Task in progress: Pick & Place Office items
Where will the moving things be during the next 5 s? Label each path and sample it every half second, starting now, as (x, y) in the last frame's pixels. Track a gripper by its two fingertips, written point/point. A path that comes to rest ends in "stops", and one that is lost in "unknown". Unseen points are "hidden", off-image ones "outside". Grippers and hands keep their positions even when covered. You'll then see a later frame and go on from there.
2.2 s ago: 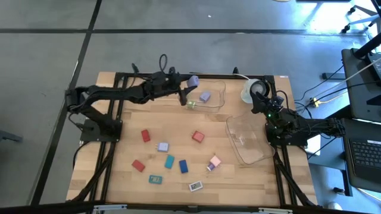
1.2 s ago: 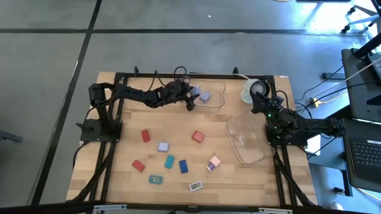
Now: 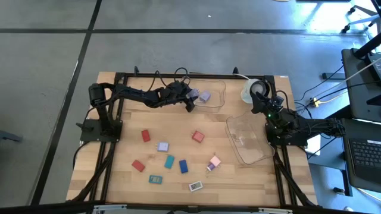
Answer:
red eraser: (145, 136) (145, 136) (145, 136) (145, 136) hidden hidden hidden hidden (172, 124) (187, 119) (203, 115)
robot's left gripper: (193, 91)/(198, 97) (195, 90)/(200, 97) (192, 90)/(197, 98) (173, 109)/(180, 116) (147, 127)/(157, 131) (137, 133)/(148, 134) (140, 137)/(150, 136) (145, 138)/(150, 138) (173, 124)/(179, 126) (207, 112)/(210, 117) (209, 107)/(212, 113)
robot's right gripper: (252, 93)/(256, 92) (252, 93)/(256, 92) (252, 93)/(256, 92) (252, 93)/(256, 92) (252, 93)/(256, 92) (251, 93)/(256, 92) (251, 93)/(256, 92) (251, 93)/(256, 92) (252, 93)/(256, 92) (248, 96)/(250, 96) (246, 103)/(243, 103)

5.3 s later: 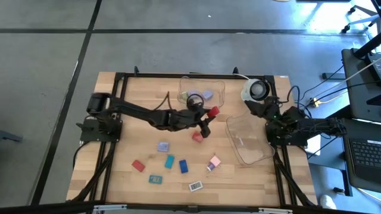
red eraser: (213, 112) (213, 111) (211, 112) (210, 113) (209, 114) (211, 115) (222, 126) hidden hidden hidden hidden
robot's left gripper: (212, 111)/(215, 116) (212, 110)/(216, 115) (210, 111)/(213, 116) (209, 112)/(213, 117) (207, 112)/(211, 118) (209, 115)/(213, 122) (208, 114)/(213, 123) (200, 119)/(206, 127) (188, 139)/(190, 148) (172, 146)/(173, 155) (163, 143)/(161, 153)
robot's right gripper: (249, 101)/(245, 101) (238, 101)/(237, 100) (220, 107)/(223, 107) (208, 114)/(212, 113) (209, 114)/(210, 114) (210, 116)/(212, 115) (219, 125)/(220, 124) (242, 136)/(244, 134) (242, 131)/(244, 129) stops

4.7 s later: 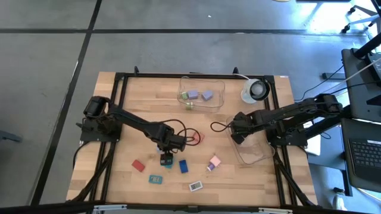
lavender charger: (163, 147) hidden hidden hidden hidden (207, 125) (209, 114) (211, 115) (213, 117) stops
robot's left gripper: (168, 147)/(169, 157) (162, 142)/(159, 152) (164, 143)/(162, 151) (164, 146)/(163, 151) (188, 139)/(188, 144) (206, 122)/(207, 127) (211, 111)/(213, 117) (212, 118)/(213, 123) (215, 118)/(216, 124) stops
robot's right gripper: (242, 131)/(244, 129) (241, 135)/(246, 130) (240, 136)/(247, 129) (242, 137)/(249, 130) (241, 126)/(246, 119) (232, 114)/(237, 106) (228, 109)/(233, 100) (220, 124)/(221, 113) (214, 126)/(214, 114) (212, 124)/(213, 116) (212, 123)/(213, 117)

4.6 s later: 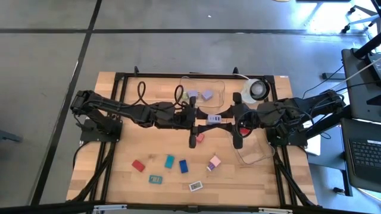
lavender charger: (214, 119) (214, 117) (226, 100) (218, 93) (208, 89) hidden hidden hidden (207, 102) stops
robot's left gripper: (216, 118)/(217, 125) (216, 113)/(217, 123) (209, 99)/(215, 110) (209, 103)/(215, 115) (203, 112)/(209, 124) (198, 113)/(205, 124) (198, 113)/(205, 125) (197, 115)/(204, 127) (196, 117)/(201, 129) (202, 134)/(200, 144) (201, 131)/(198, 140)
robot's right gripper: (212, 123)/(213, 117) (213, 122)/(213, 116) (225, 105)/(226, 100) (218, 95)/(221, 90) (206, 92)/(208, 89) (203, 100)/(205, 96) (203, 102)/(206, 98) (209, 100)/(215, 92) (229, 93)/(235, 86) (239, 99)/(245, 92) (238, 106)/(243, 98)

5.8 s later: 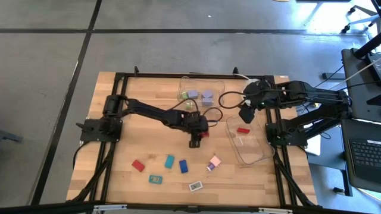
red charger: (204, 133) (207, 99) (205, 93) (199, 92) (200, 98) (201, 100) (206, 96) (209, 95) (210, 94) (212, 91) (218, 83)
robot's left gripper: (203, 129)/(203, 137) (205, 96)/(210, 104) (203, 90)/(209, 99) (196, 89)/(204, 97) (197, 94)/(204, 103) (197, 96)/(203, 104) (203, 91)/(208, 100) (206, 90)/(210, 99) (208, 89)/(212, 98) (208, 87)/(212, 97) (196, 79)/(206, 89)
robot's right gripper: (238, 106)/(244, 98) (238, 102)/(245, 94) (236, 101)/(242, 93) (231, 100)/(236, 91) (226, 99)/(230, 89) (219, 94)/(224, 86) (212, 99)/(218, 90) (209, 95)/(217, 87) (206, 96)/(212, 89) (206, 95)/(209, 91) (213, 86)/(216, 83)

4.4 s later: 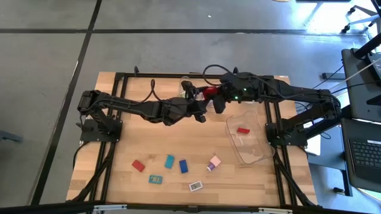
red charger: (211, 93) (217, 84) hidden hidden hidden (199, 98) stops
robot's left gripper: (208, 88)/(212, 97) (199, 80)/(208, 91) (198, 83)/(209, 91) (200, 95)/(210, 104) (188, 106)/(198, 113) (164, 136)/(169, 148) (152, 150)/(149, 162) (145, 158)/(140, 170) (141, 160)/(135, 171) (142, 160)/(139, 165) (162, 149)/(161, 155)
robot's right gripper: (206, 95)/(209, 91) (211, 89)/(214, 85) (212, 87)/(215, 84) (208, 96)/(211, 94) (206, 99)/(210, 95) (206, 100)/(211, 94) (212, 92)/(217, 86) (215, 88)/(221, 82) (215, 86)/(222, 81) (216, 85)/(223, 80) (214, 89)/(220, 83)

